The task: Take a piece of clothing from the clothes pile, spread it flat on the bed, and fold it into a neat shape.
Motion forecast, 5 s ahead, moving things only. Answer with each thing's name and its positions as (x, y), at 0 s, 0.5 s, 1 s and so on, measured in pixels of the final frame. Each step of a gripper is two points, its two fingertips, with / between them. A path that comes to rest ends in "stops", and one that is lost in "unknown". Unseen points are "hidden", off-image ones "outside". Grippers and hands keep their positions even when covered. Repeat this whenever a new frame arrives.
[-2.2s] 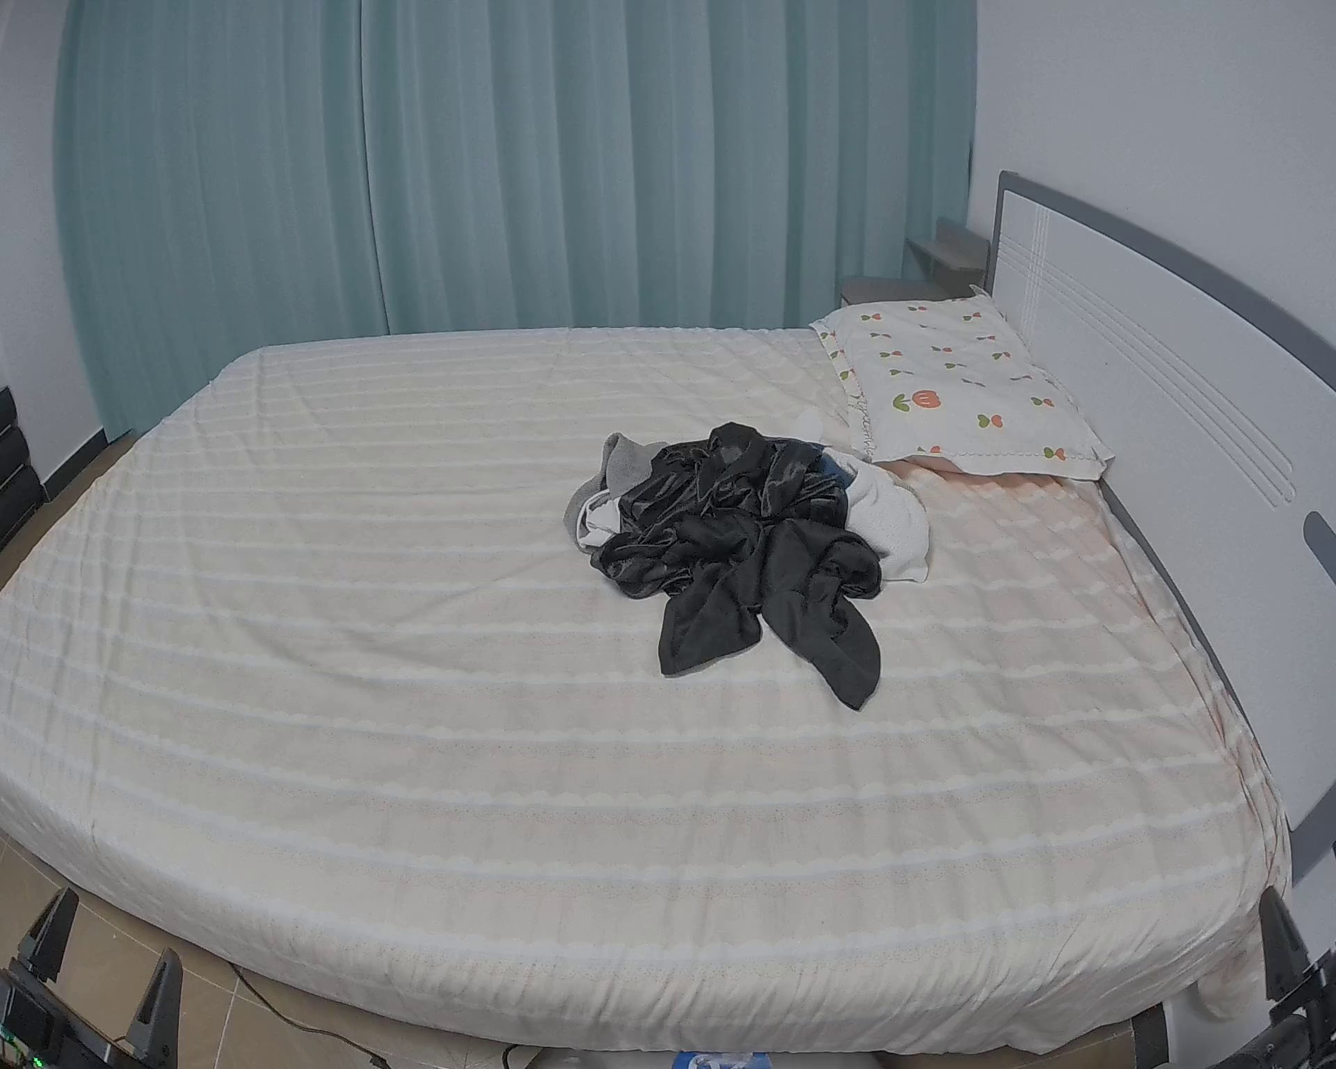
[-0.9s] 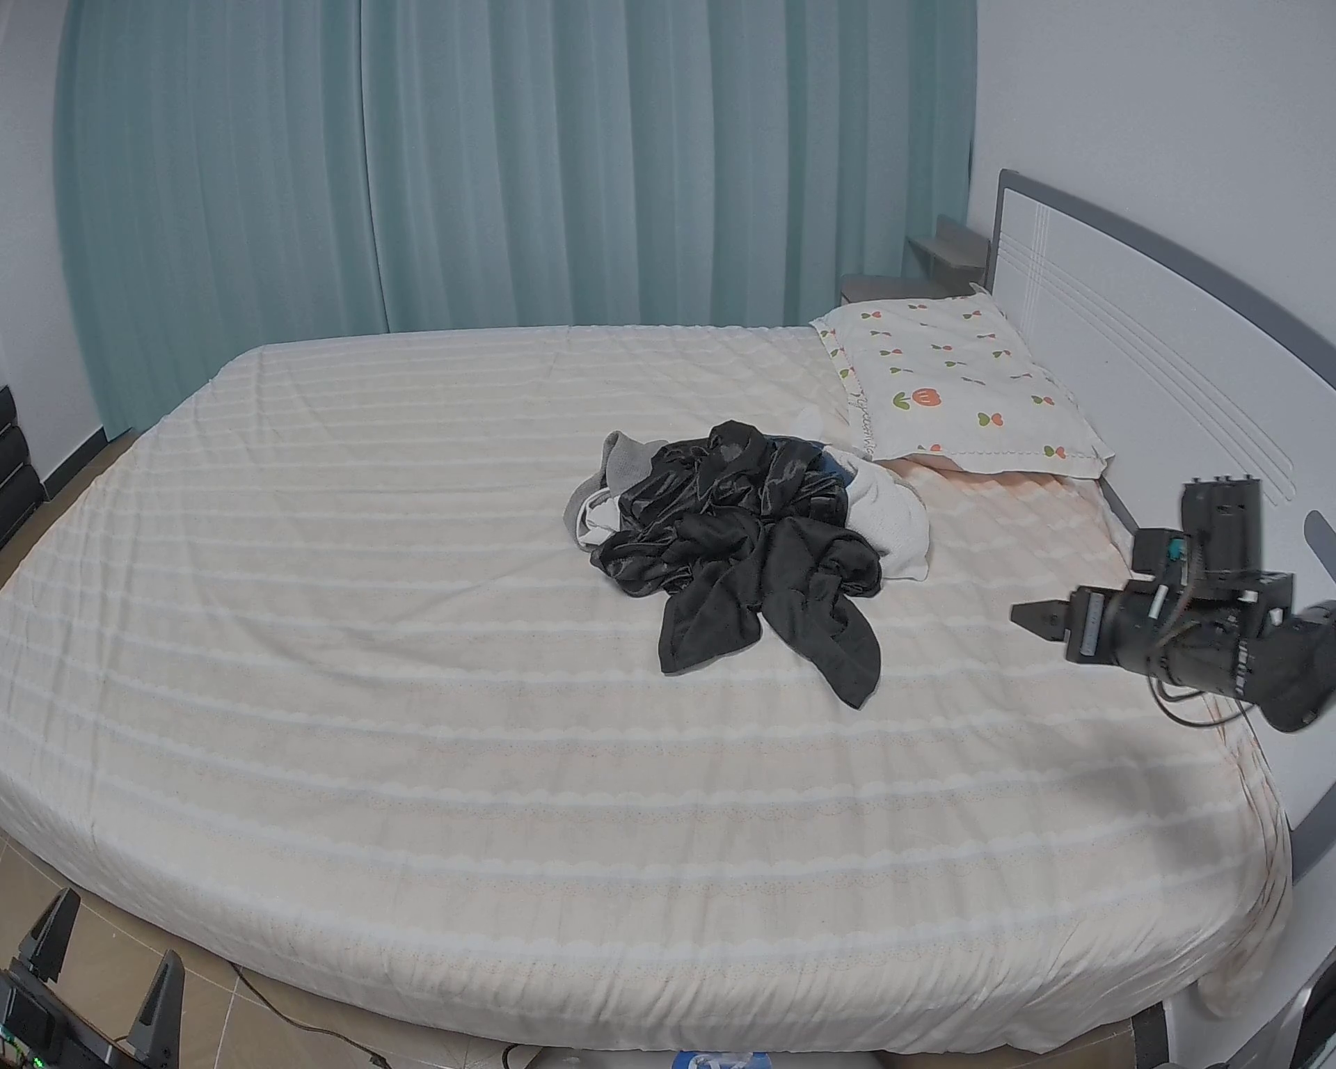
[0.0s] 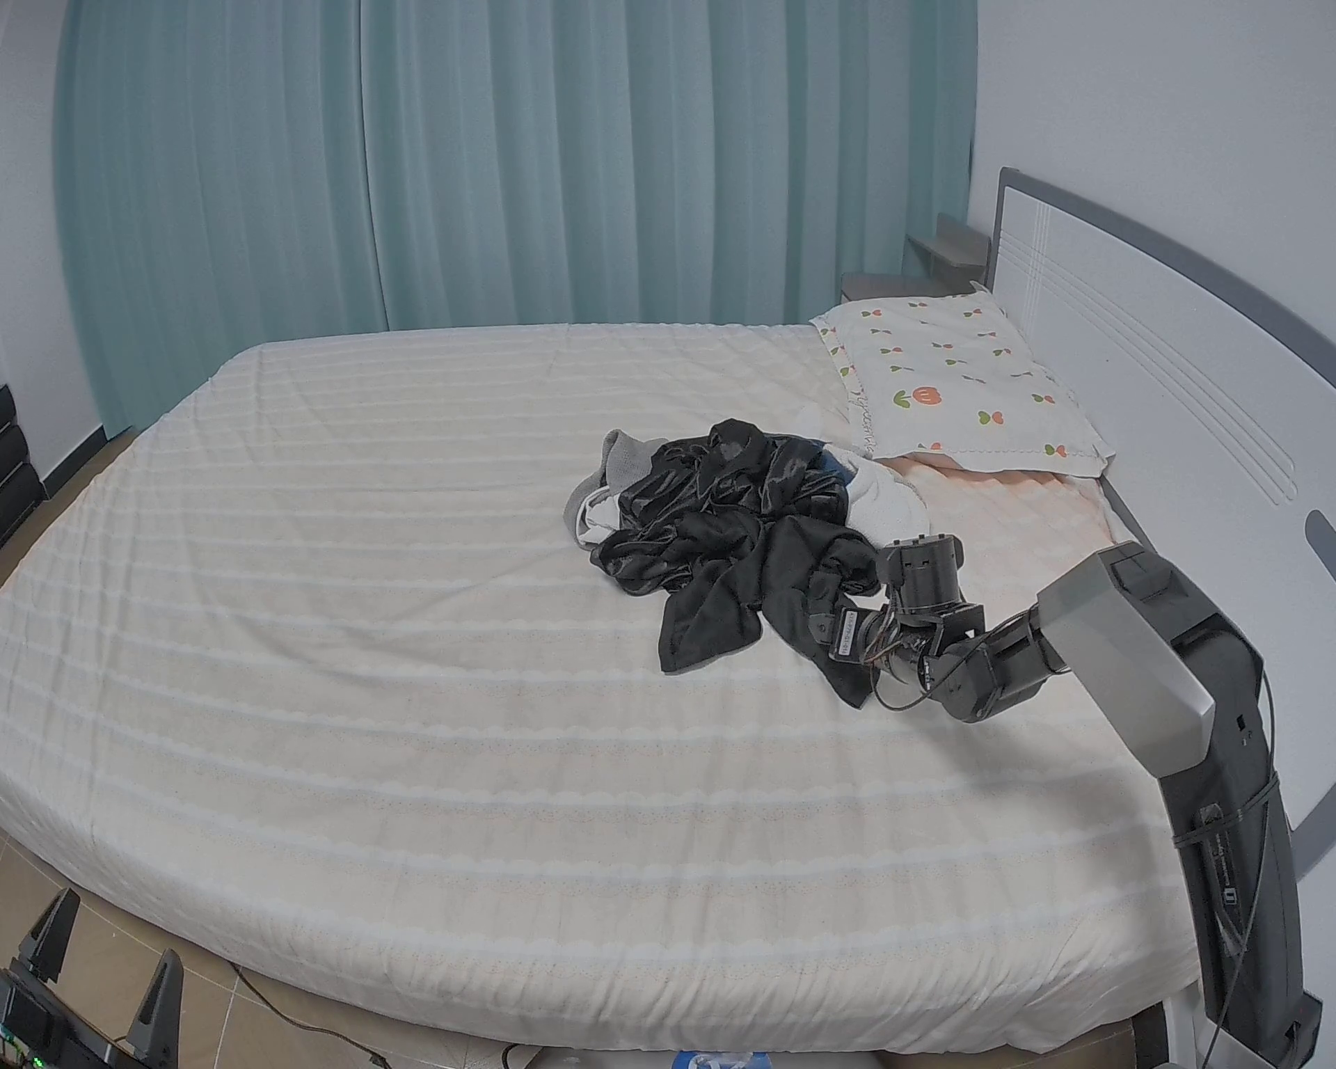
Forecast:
black T-shirt: (764, 585) (766, 588) (768, 592) (770, 595) (792, 639) (814, 684) (813, 701) (797, 701) (804, 708) (818, 716) (817, 722)
robot's left gripper: (73, 892)/(170, 951) (73, 892)/(170, 951) (73, 892)/(170, 951) (41, 860)/(127, 917) (83, 760)/(176, 851) (306, 736)/(411, 810) (535, 707)/(654, 746) (617, 714)/(725, 737) (644, 681)/(745, 685) (619, 692)/(710, 685) (637, 677)/(643, 675)
robot's right gripper: (815, 618)/(892, 630) (831, 642)/(850, 644) (838, 626)/(843, 628) (858, 646)/(864, 647) (934, 669)/(938, 671) (928, 655)/(931, 657) (860, 655)/(863, 657) (829, 675)/(833, 677) (869, 626)/(872, 627) (949, 581)/(951, 583) (905, 504)/(908, 507)

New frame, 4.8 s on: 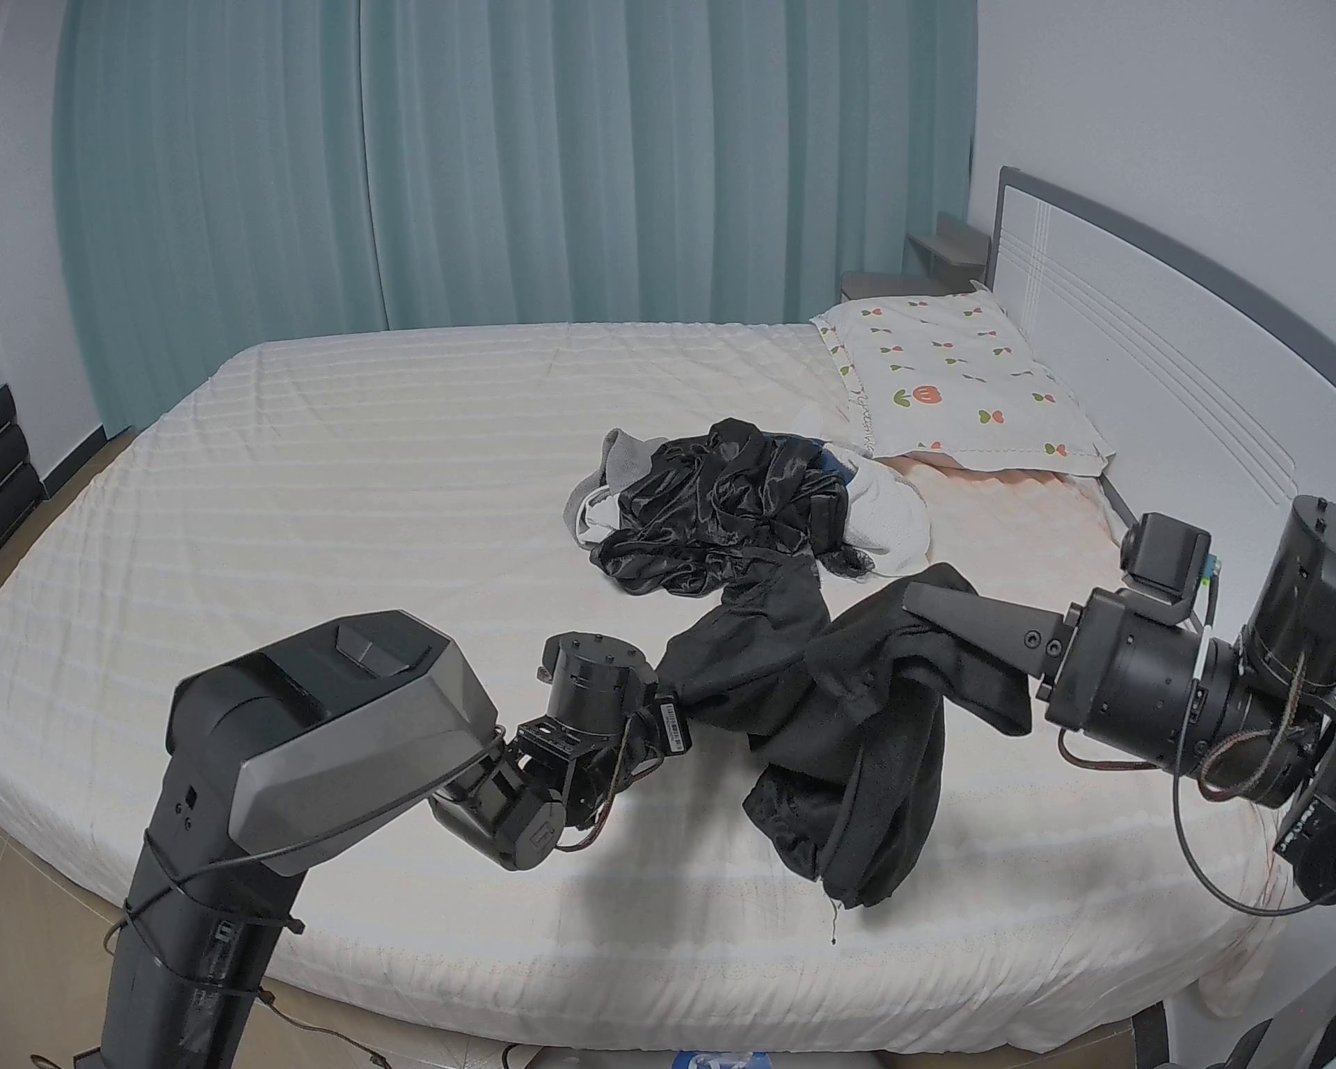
black T-shirt: (827, 720) (801, 724) (776, 728) (755, 728) (753, 714) (751, 699) (778, 695) (787, 696) (798, 700) stops
robot's left gripper: (643, 701)/(652, 699) (610, 572)/(617, 568) (571, 582)/(577, 577) (580, 669)/(585, 664) (584, 682)/(589, 677) (576, 671)/(581, 666) (560, 652)/(565, 647) (552, 634)/(556, 629) (544, 624)/(548, 619) (544, 631)/(548, 626) (543, 644)/(548, 639)
robot's right gripper: (915, 572)/(918, 573) (907, 372)/(910, 376) (876, 520)/(879, 522) (859, 619)/(862, 623) (863, 629)/(866, 632) (866, 623)/(869, 626) (880, 591)/(884, 595) (884, 578)/(888, 581) stops

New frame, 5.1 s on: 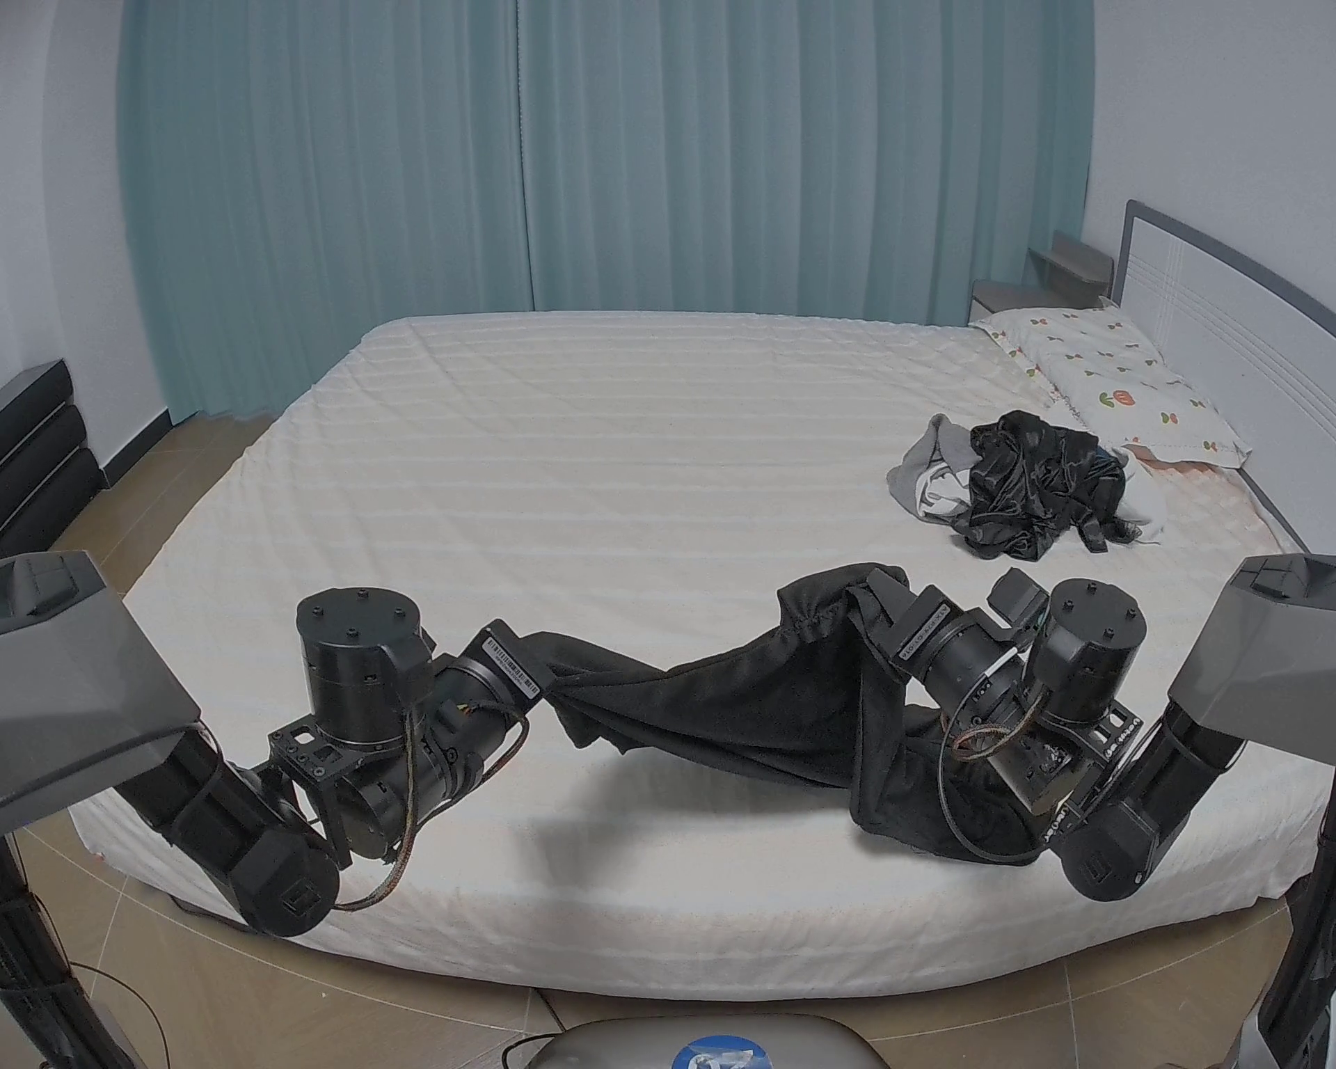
black T-shirt: (802, 706) (808, 719) (834, 720) (853, 670) (817, 537) (773, 592) (756, 647) (747, 687) (741, 711) (741, 722) (741, 722)
robot's left gripper: (541, 648)/(546, 643) (552, 673)/(557, 668) (566, 702)/(573, 698) (523, 596)/(531, 591) (478, 420)/(483, 411) (533, 472)/(537, 465) (566, 507)/(570, 501) (550, 568)/(604, 502) (507, 573)/(572, 518) (512, 610)/(591, 574) (491, 603)/(567, 557)
robot's right gripper: (883, 568)/(887, 572) (898, 597)/(903, 601) (980, 600)/(984, 603) (1143, 408)/(1144, 414) (1120, 157)/(1122, 164) (1009, 284)/(1013, 288) (969, 394)/(973, 397) (916, 457)/(980, 495) (922, 560)/(988, 588) (929, 646)/(994, 669) (944, 685)/(1003, 718)

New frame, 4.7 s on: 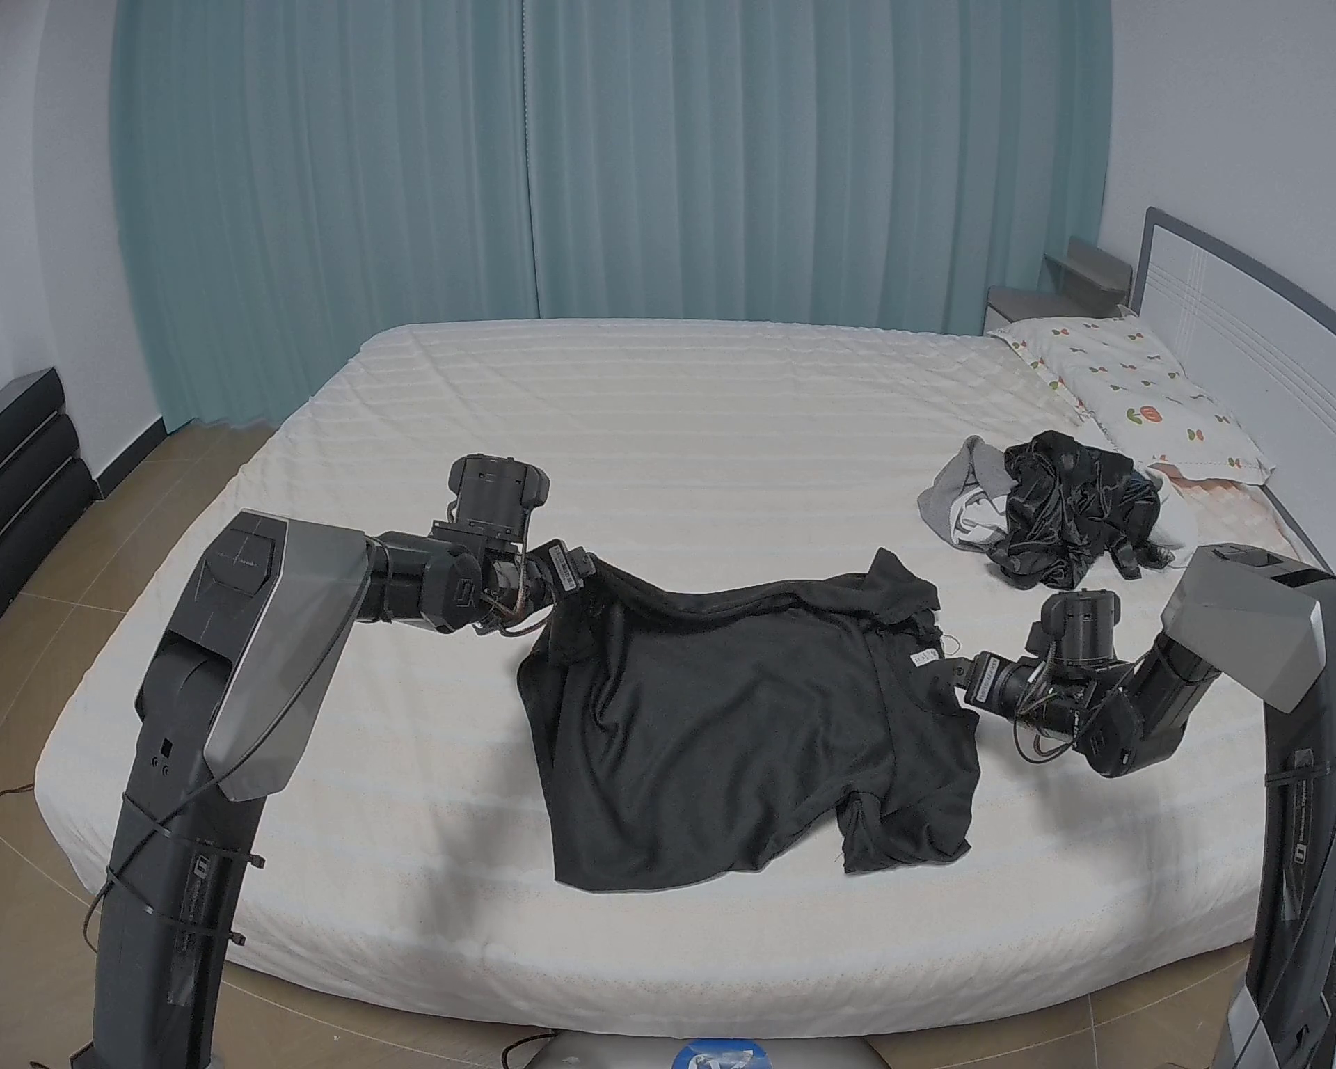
robot's left gripper: (503, 602)/(581, 564) (505, 605)/(571, 541) (496, 649)/(558, 579) (488, 746)/(545, 664) (496, 784)/(547, 701) (492, 811)/(547, 734) (513, 827)/(576, 756) (526, 837)/(599, 776) (540, 836)/(619, 781) (577, 830)/(582, 827) (516, 846)/(522, 843)
robot's right gripper: (942, 663)/(1005, 691) (943, 709)/(1001, 742) (927, 735)/(984, 775) (924, 743)/(977, 793) (934, 757)/(968, 790) (989, 746)/(992, 749) (1043, 706)/(1045, 709) (1043, 701)/(1059, 722) (1021, 687)/(1069, 740) (1000, 749)/(1055, 796) (1005, 771)/(1060, 818)

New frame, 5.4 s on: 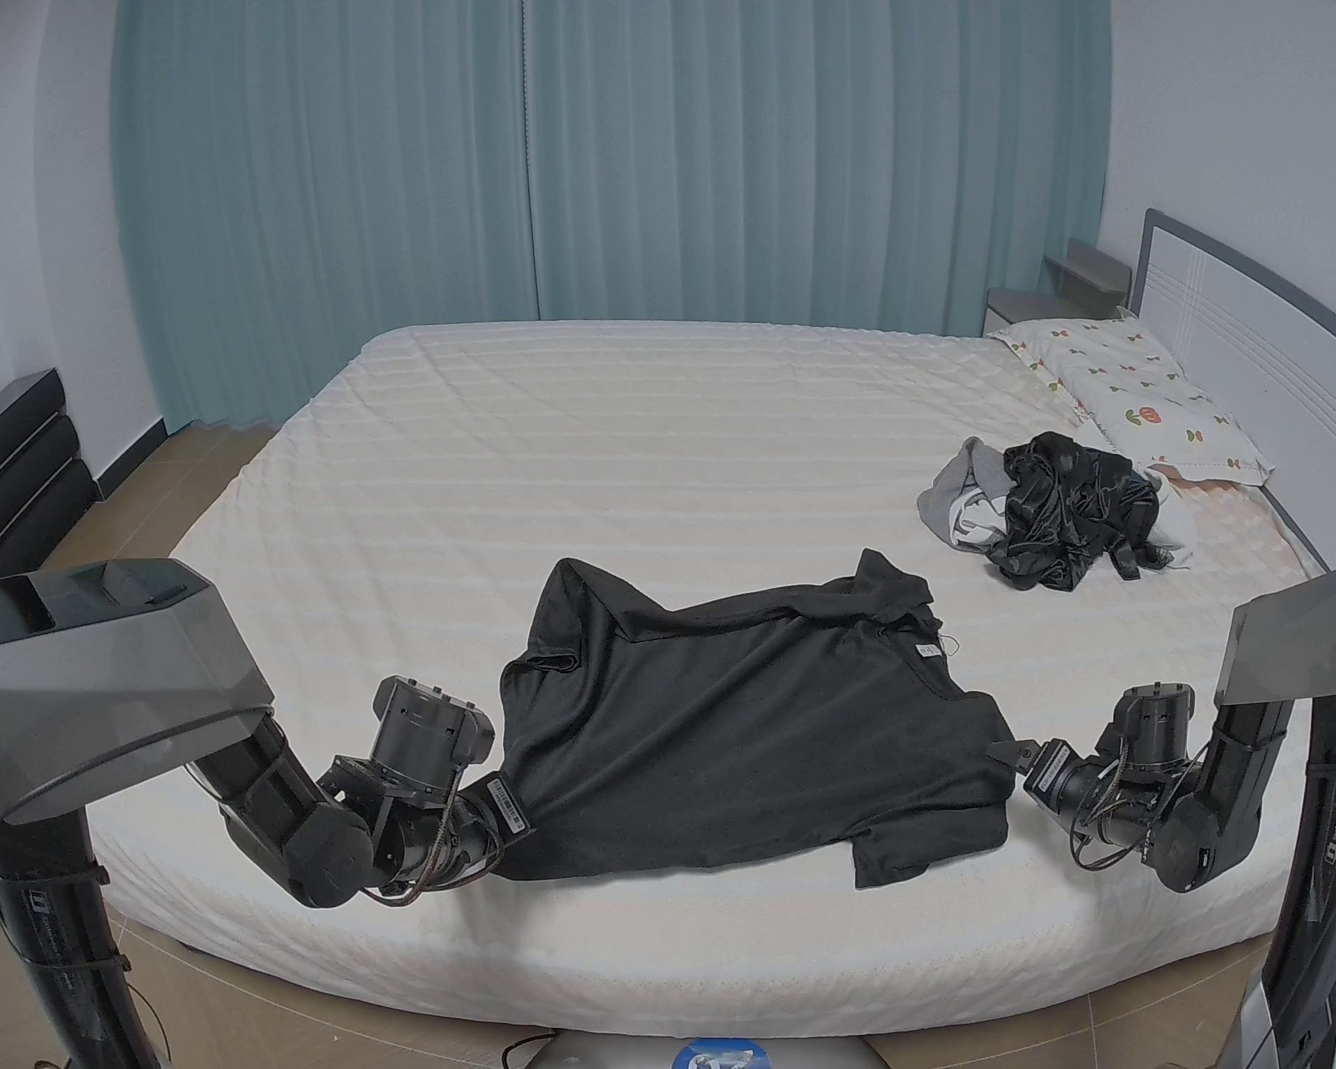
black T-shirt: (747, 733) (747, 711) (747, 698) (745, 699) (746, 705) (746, 719) (747, 733) (746, 752) (741, 778) (737, 804) (736, 805)
robot's left gripper: (499, 819)/(504, 815) (492, 777)/(496, 773) (495, 731)/(498, 726) (497, 745)/(501, 741) (496, 747)/(499, 742) (497, 747)/(500, 743) (490, 781)/(494, 778) (478, 874)/(484, 872) (463, 916)/(469, 915) (420, 930)/(521, 921) (427, 849)/(518, 806)
robot's right gripper: (992, 745)/(1041, 795) (999, 731)/(1002, 734) (1002, 668)/(1004, 671) (975, 684)/(1014, 738) (914, 755)/(962, 801) (926, 788)/(936, 797) (982, 823)/(985, 825) (1020, 893)/(1024, 893) (1033, 944)/(1038, 944) (999, 938)/(1057, 929) (1015, 814)/(1080, 839)

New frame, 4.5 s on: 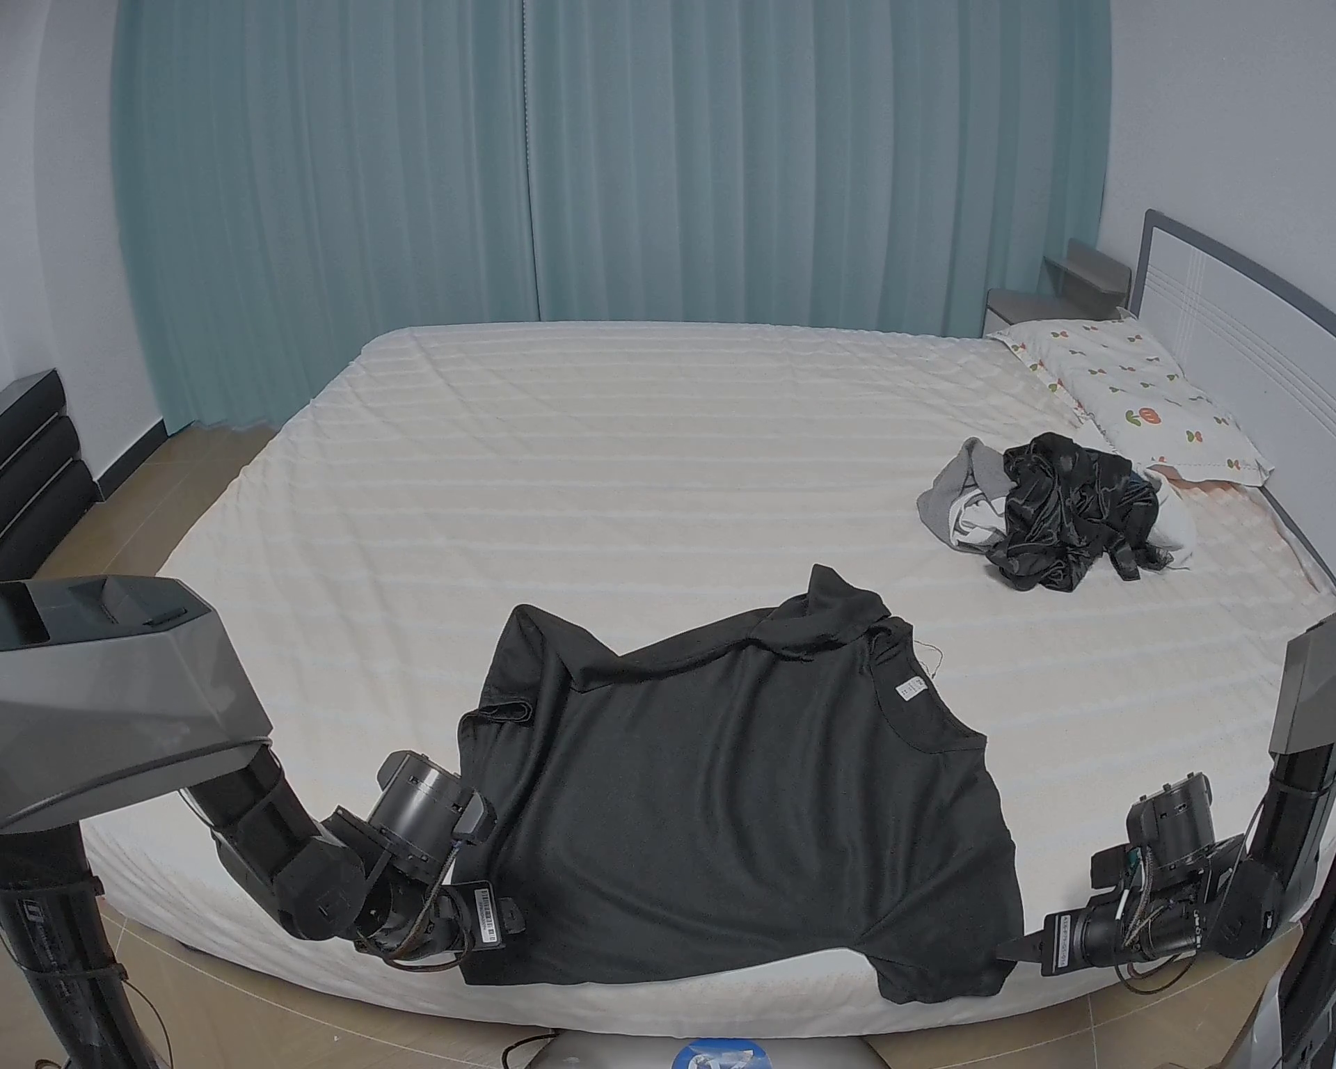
black T-shirt: (737, 804) (736, 805) (736, 807) (735, 808) (735, 821) (735, 833) (735, 833) (735, 832) (734, 829) (729, 820) (729, 816)
robot's left gripper: (420, 930)/(521, 921) (427, 849)/(518, 806) (453, 773)/(513, 701) (453, 781)/(507, 707) (455, 771)/(507, 698) (467, 722)/(523, 652) (465, 724)/(523, 660) (483, 691)/(486, 688) (471, 610)/(475, 607) (435, 569)/(439, 567) (408, 613)/(453, 587)
robot's right gripper: (999, 938)/(1057, 929) (1015, 814)/(1080, 839) (999, 732)/(1045, 789) (988, 751)/(1035, 806) (984, 752)/(1030, 808) (987, 741)/(1029, 801) (986, 740)/(1029, 800) (986, 737)/(1028, 797) (987, 737)/(1029, 796) (987, 738)/(1029, 798) (990, 722)/(1031, 782)

